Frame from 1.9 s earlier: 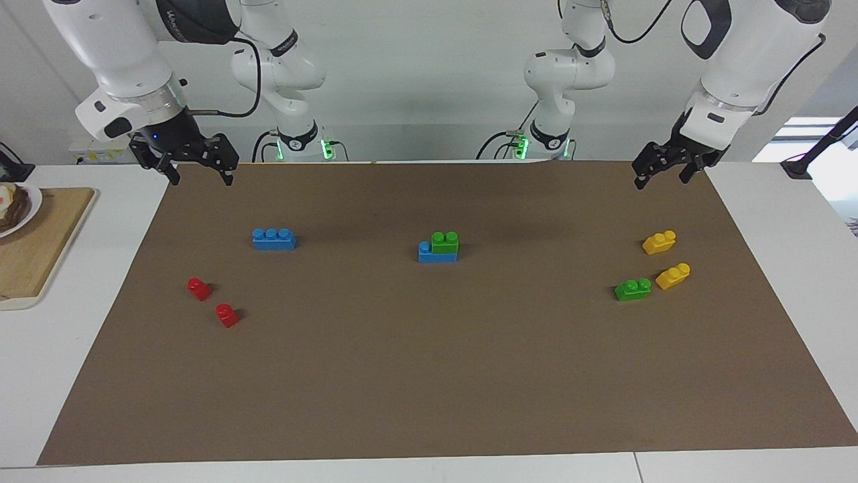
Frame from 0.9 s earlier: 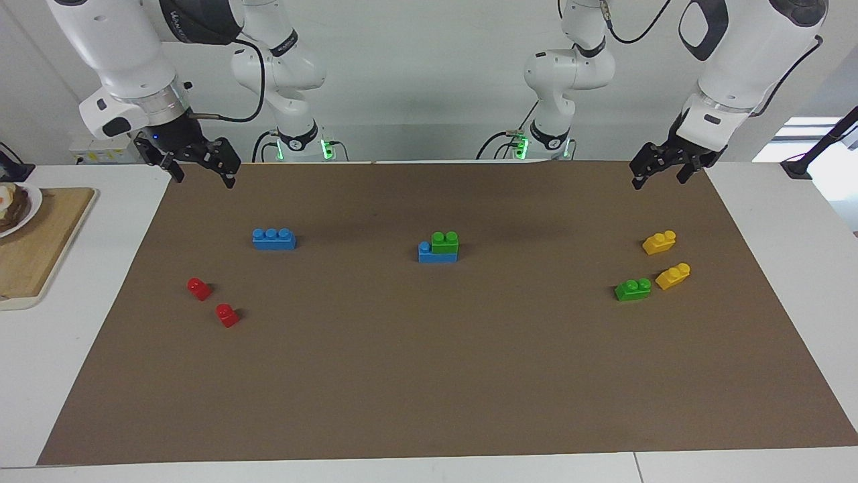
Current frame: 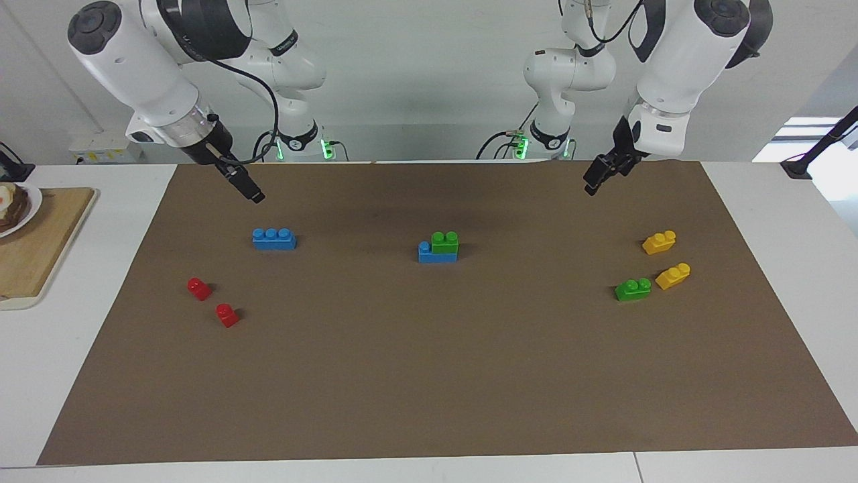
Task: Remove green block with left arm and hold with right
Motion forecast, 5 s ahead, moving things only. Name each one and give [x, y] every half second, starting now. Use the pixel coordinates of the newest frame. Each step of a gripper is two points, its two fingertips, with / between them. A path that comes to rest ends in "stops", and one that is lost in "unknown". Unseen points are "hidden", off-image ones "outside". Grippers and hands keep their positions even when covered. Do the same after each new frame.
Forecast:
robot's left gripper: [596, 190]/[627, 173] [577, 202]/[590, 174] [547, 193]/[549, 161] [532, 205]/[525, 172] [496, 230]/[487, 197] [481, 242]/[471, 210] [473, 249]/[462, 218] [461, 253]/[451, 222] [457, 252]/[447, 223] [453, 256]/[443, 227] [451, 256]/[441, 227]
robot's right gripper: [235, 173]/[258, 198] [292, 184]/[300, 215] [347, 207]/[353, 240] [367, 218]/[368, 252] [390, 217]/[395, 249] [400, 220]/[404, 251] [410, 223]/[413, 253] [414, 227]/[418, 256] [413, 231]/[416, 260] [421, 236]/[423, 264] [423, 237]/[426, 265]

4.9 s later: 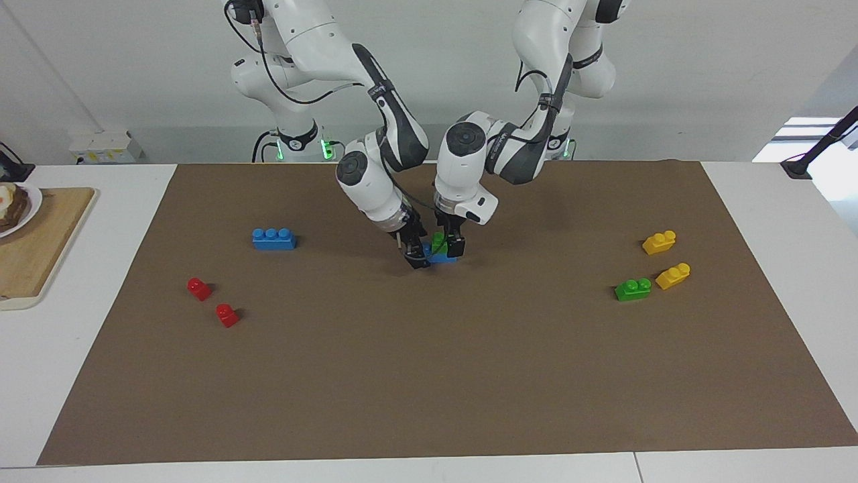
green block: [445, 243] [445, 243] [445, 243] [445, 243] [446, 241] [464, 222] [519, 195] [569, 191] [604, 198] [623, 210] [623, 226]
long blue block: [437, 252] [437, 252] [437, 252] [437, 252] [438, 252] [438, 252] [435, 250] [372, 252] [306, 254] [279, 257] [273, 265]
robot's left gripper: [452, 256]/[442, 227] [448, 255]/[439, 226] [448, 255]/[439, 226] [447, 254]/[439, 229] [446, 252]/[442, 240] [462, 234]/[459, 222] [518, 205]/[518, 193] [563, 198]/[570, 187] [598, 198]/[609, 192] [615, 211]/[627, 210] [613, 231]/[626, 230]
robot's right gripper: [423, 237]/[426, 265] [424, 242]/[426, 263] [428, 249]/[428, 260] [428, 250]/[428, 261] [428, 250]/[429, 260] [428, 250]/[429, 260] [428, 248]/[430, 259] [353, 250]/[353, 262] [290, 253]/[290, 265] [269, 255]/[268, 266] [265, 267]/[264, 278]

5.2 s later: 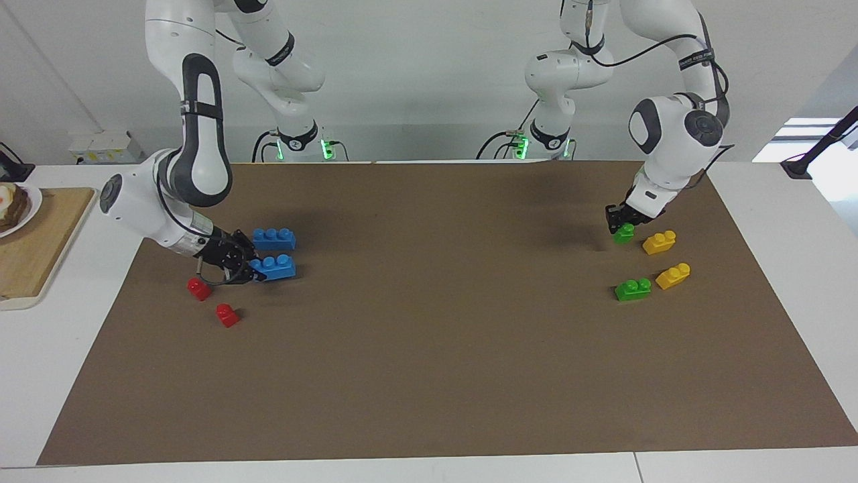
robot's left gripper: [610, 234]/[622, 233] [602, 237]/[614, 237] [600, 237]/[613, 236] [592, 236]/[624, 234] [598, 237]/[630, 235] [605, 231]/[638, 229] [621, 207]/[657, 205] [642, 175]/[682, 173] [655, 165]/[697, 163] [644, 174]/[688, 175] [639, 176]/[683, 176]
robot's right gripper: [264, 269]/[264, 280] [264, 272]/[263, 283] [264, 272]/[264, 283] [262, 265]/[260, 288] [252, 242]/[249, 276] [215, 225]/[226, 252] [196, 183]/[234, 190] [185, 186]/[232, 184] [191, 183]/[240, 180] [200, 181]/[251, 177] [185, 180]/[235, 178]

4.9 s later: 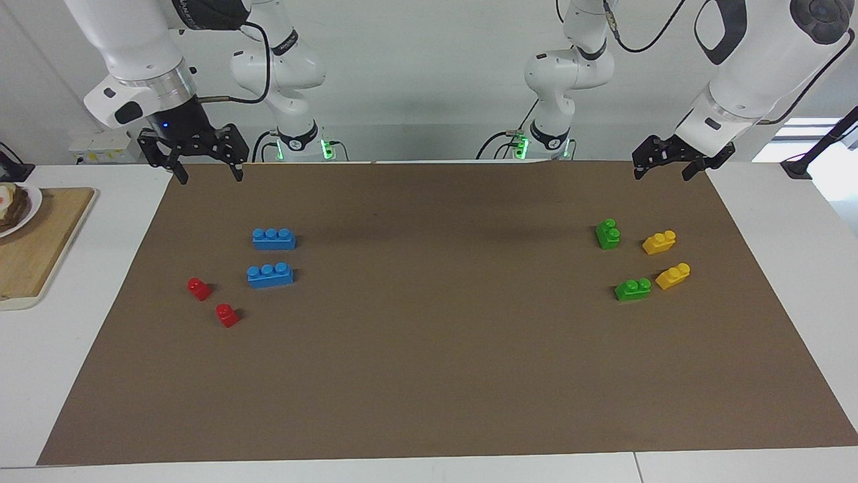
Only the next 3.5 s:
robot's left gripper: [641, 175]/[685, 175] [638, 184]/[682, 184] [643, 189]/[687, 189] [645, 188]/[693, 188] [635, 187]/[683, 188] [633, 180]/[679, 181] [622, 178]/[669, 181] [631, 179]/[677, 181]

